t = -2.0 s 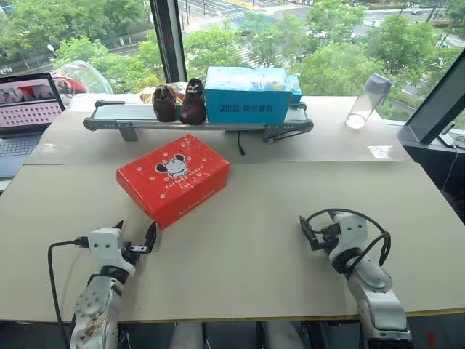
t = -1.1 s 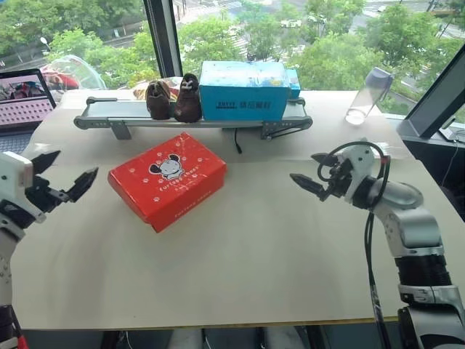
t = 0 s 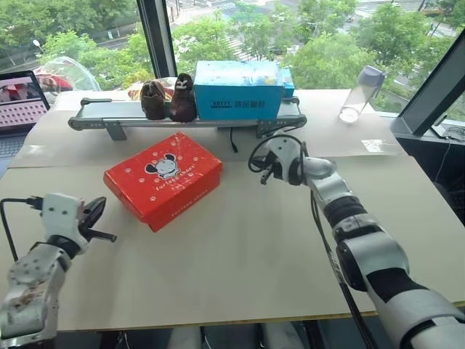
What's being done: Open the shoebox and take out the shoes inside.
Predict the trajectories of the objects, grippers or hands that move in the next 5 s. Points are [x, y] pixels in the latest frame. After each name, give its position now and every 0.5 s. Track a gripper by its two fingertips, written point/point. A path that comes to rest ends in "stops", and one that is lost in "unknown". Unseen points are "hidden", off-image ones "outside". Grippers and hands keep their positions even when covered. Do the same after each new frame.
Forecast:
red shoebox: [164, 180] [161, 179] [166, 184] [200, 196] [213, 208] [227, 220] [227, 220] [227, 220] [210, 206] [187, 187] [182, 194]
grey sneaker with white sole: hidden hidden hidden [210, 212] hidden hidden hidden hidden hidden [218, 227] [218, 227]
left gripper: [103, 197]/[106, 198] [115, 196]/[119, 198] [124, 200]/[128, 204] [160, 223]/[165, 226] [144, 239]/[147, 243] [127, 256]/[128, 259] [144, 176]/[147, 185] [145, 169]/[146, 205] [125, 161]/[132, 201] [100, 151]/[113, 193] [88, 164]/[104, 203]
right gripper: [251, 163]/[253, 161] [217, 177]/[219, 174] [219, 182]/[220, 180] [249, 183]/[250, 180] [275, 185]/[276, 183] [301, 187]/[302, 185] [331, 222]/[332, 221] [291, 227]/[292, 226] [245, 190]/[246, 189] [192, 143]/[193, 141] [190, 159]/[191, 150]

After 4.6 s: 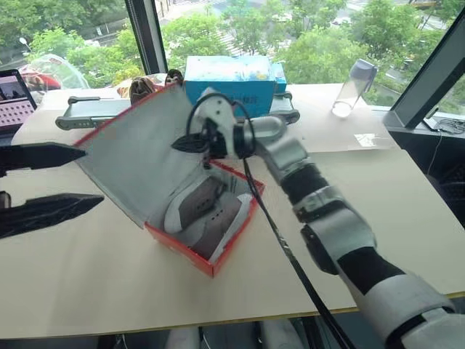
red shoebox: [177, 185] [184, 198] [189, 208] [189, 208] [188, 208] [183, 209] [181, 209] [188, 208] [185, 208] [185, 208] [189, 208]
grey sneaker with white sole: [192, 203] [192, 203] [192, 203] [192, 203] [191, 203] [186, 203] [185, 196] [237, 144] [313, 143] [296, 198] [280, 208]
grey sneaker with white sole: [218, 227] [218, 227] [218, 227] [218, 227] [215, 227] [203, 228] [202, 228] [209, 227] stops
left gripper: [88, 153]/[105, 197] [88, 168]/[104, 205] [87, 180]/[103, 212] [87, 180]/[102, 212] [89, 187]/[105, 219] [91, 188]/[107, 220] [100, 184]/[116, 215] [119, 175]/[132, 206] [136, 174]/[146, 203] [141, 177]/[151, 206] [141, 178]/[152, 208]
right gripper: [171, 146]/[172, 145] [197, 164]/[197, 152] [217, 179]/[217, 156] [219, 185]/[217, 152] [211, 197]/[207, 169] [205, 194]/[203, 179] [203, 177]/[202, 169] [253, 121]/[252, 114] [326, 119]/[325, 113] [297, 170]/[294, 165] [275, 160]/[270, 136]

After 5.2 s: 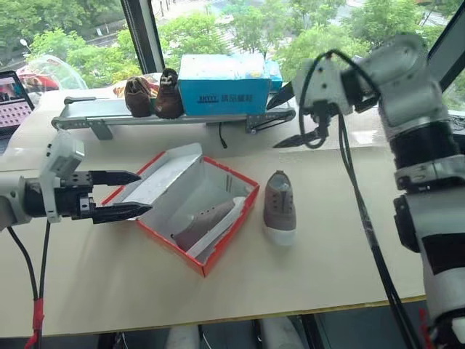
grey sneaker with white sole: [209, 227] [209, 227] [209, 227] [209, 226] [209, 224] [209, 221] [208, 220] [208, 220] [208, 220] [207, 205] [227, 164]
left gripper: [141, 177]/[153, 207] [138, 180]/[150, 209] [134, 183]/[147, 212] [125, 188]/[139, 217] [125, 187]/[140, 216] [126, 186]/[140, 216] [130, 183]/[145, 213] [134, 182]/[147, 211] [127, 182]/[141, 211] [129, 180]/[144, 209] [136, 174]/[149, 203]
right gripper: [272, 147]/[267, 109] [239, 185]/[228, 149] [205, 224]/[188, 189] [187, 247]/[167, 217] [191, 241]/[172, 218] [195, 235]/[177, 218] [199, 212]/[186, 201] [211, 230]/[187, 202] [201, 244]/[185, 220] [194, 229]/[185, 218] [210, 191]/[205, 185]

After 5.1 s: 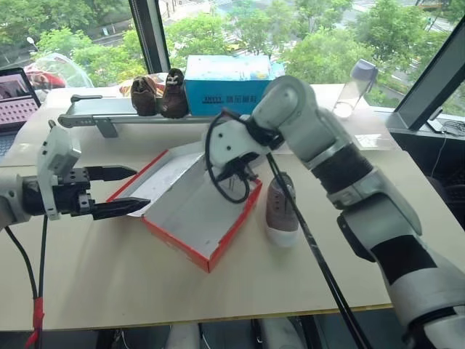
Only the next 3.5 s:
grey sneaker with white sole: [234, 153] [311, 146] [358, 171] [348, 185] [327, 186] [309, 192] [311, 193] [312, 194]
left gripper: [137, 172]/[150, 201] [151, 170]/[162, 198] [160, 170]/[169, 198] [161, 171]/[169, 200] [159, 171]/[167, 199] [142, 171]/[155, 195] [103, 172]/[125, 185] [65, 174]/[96, 175]
right gripper: [217, 180]/[212, 174] [278, 145]/[278, 140] [325, 155]/[326, 150] [324, 166]/[327, 161] [304, 166]/[309, 158] [299, 159]/[315, 139] [329, 160]/[355, 145] [360, 162]/[396, 151]

